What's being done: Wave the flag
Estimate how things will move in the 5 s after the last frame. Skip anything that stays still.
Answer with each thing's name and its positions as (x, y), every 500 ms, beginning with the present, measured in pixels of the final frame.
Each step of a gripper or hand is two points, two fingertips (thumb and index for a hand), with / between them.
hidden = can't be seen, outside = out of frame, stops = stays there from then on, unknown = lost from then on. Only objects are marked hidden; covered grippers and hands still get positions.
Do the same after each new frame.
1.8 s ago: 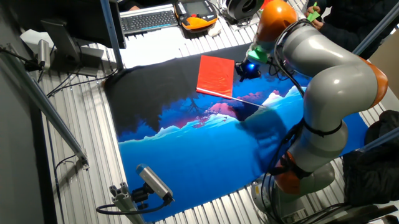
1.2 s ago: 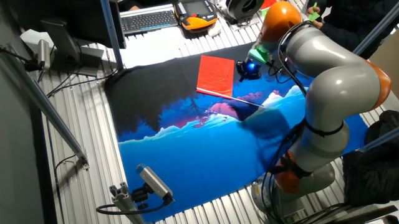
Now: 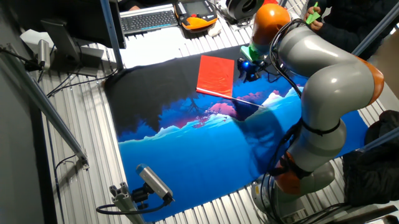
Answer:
red flag with white stick: (217, 80) (217, 80) (217, 80) (217, 81) (217, 83) (218, 85) (225, 100) stops
green plastic tool: (312, 17) (307, 19) (302, 24) (299, 29) hidden hidden (305, 27) (303, 29) (306, 21) (309, 20) (310, 21)
hand on the left: (312, 11)/(319, 9) (309, 13)/(316, 11) (307, 14)/(315, 12) outside outside outside (303, 30)/(308, 29) (302, 27)/(308, 24) (309, 11)/(316, 9) stops
hand on the right: (314, 21)/(310, 24) (311, 24)/(307, 27) (310, 27)/(306, 30) (310, 29)/(307, 33) (309, 29)/(306, 33) (309, 29)/(305, 33) (310, 28)/(307, 33) (309, 27)/(306, 32) (311, 25)/(306, 30) (312, 23)/(306, 26) (312, 20)/(306, 23)
gripper: (241, 77)/(244, 81) (244, 80)/(246, 85) (246, 84)/(248, 89) (246, 88)/(247, 93) (247, 88)/(247, 93) (246, 85)/(247, 89) (245, 84)/(246, 88) (246, 85)/(250, 92) (247, 85)/(251, 92) (243, 81)/(246, 85) (241, 80)/(245, 84)

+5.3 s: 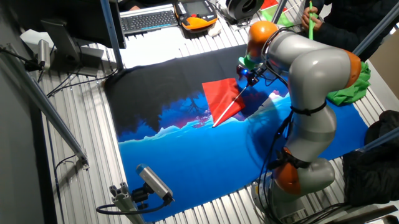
gripper: (241, 79)/(247, 85) (241, 82)/(248, 88) (242, 85)/(247, 90) (242, 86)/(246, 89) (241, 85)/(247, 90) (240, 86)/(246, 91) (241, 87)/(246, 92) stops

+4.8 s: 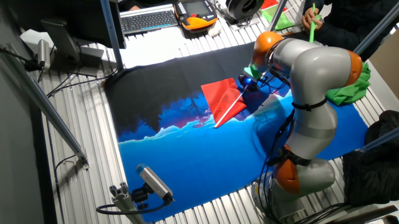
red flag with white stick: (224, 101) (224, 101) (224, 101) (224, 102) (224, 102) (224, 102) (225, 103) (225, 103) (225, 103) (229, 104) (239, 108)
green plastic tool: (312, 24) (304, 28) (302, 34) (301, 33) (302, 30) (308, 22) (310, 23) (310, 23) (310, 23) (310, 23) hidden
hand on the left: (311, 13)/(317, 11) (307, 22)/(314, 19) (302, 29)/(310, 24) (302, 29)/(310, 24) (305, 24)/(312, 21) (310, 16)/(318, 14) (312, 17)/(319, 15) (312, 17)/(319, 15) (312, 17)/(319, 15) (312, 17)/(319, 15) outside
hand on the right: (313, 19)/(308, 22) (312, 24)/(307, 29) (310, 28)/(306, 32) (309, 28)/(306, 32) (310, 27)/(306, 31) (312, 24)/(305, 30) (312, 22)/(307, 27) (312, 22)/(307, 27) (312, 22)/(307, 27) outside outside
gripper: (244, 89)/(244, 90) (242, 89)/(246, 92) (243, 89)/(245, 91) (244, 90)/(245, 90) (245, 89)/(245, 89) (249, 85)/(249, 85) (250, 82)/(251, 83) (250, 82)/(251, 83) (250, 82)/(251, 83) (254, 80)/(255, 80) (264, 76)/(264, 77)

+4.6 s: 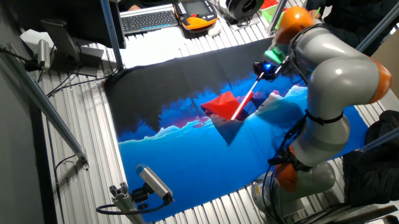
red flag with white stick: (229, 105) (242, 109) (254, 113) (265, 111) (274, 110) (277, 111) (271, 113) (259, 116) (254, 117) (250, 116) (247, 115)
gripper: (255, 80)/(256, 80) (265, 75)/(266, 75) (269, 70)/(270, 70) (272, 68)/(273, 68) (276, 65)/(277, 65) (271, 68)/(272, 67) (264, 73)/(265, 73) (260, 76)/(261, 76) (261, 73)/(262, 73) stops

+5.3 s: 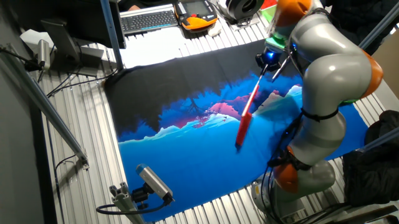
red flag with white stick: (247, 116) (251, 115) (256, 116) (264, 116) (266, 120) (252, 123) (238, 122) (231, 119) (226, 120) (226, 126) (226, 126)
gripper: (262, 73)/(262, 73) (262, 73)/(263, 73) (262, 73)/(263, 73) (266, 75)/(267, 75) (258, 75)/(259, 75) (248, 79)/(248, 79) (243, 79)/(244, 79) stops

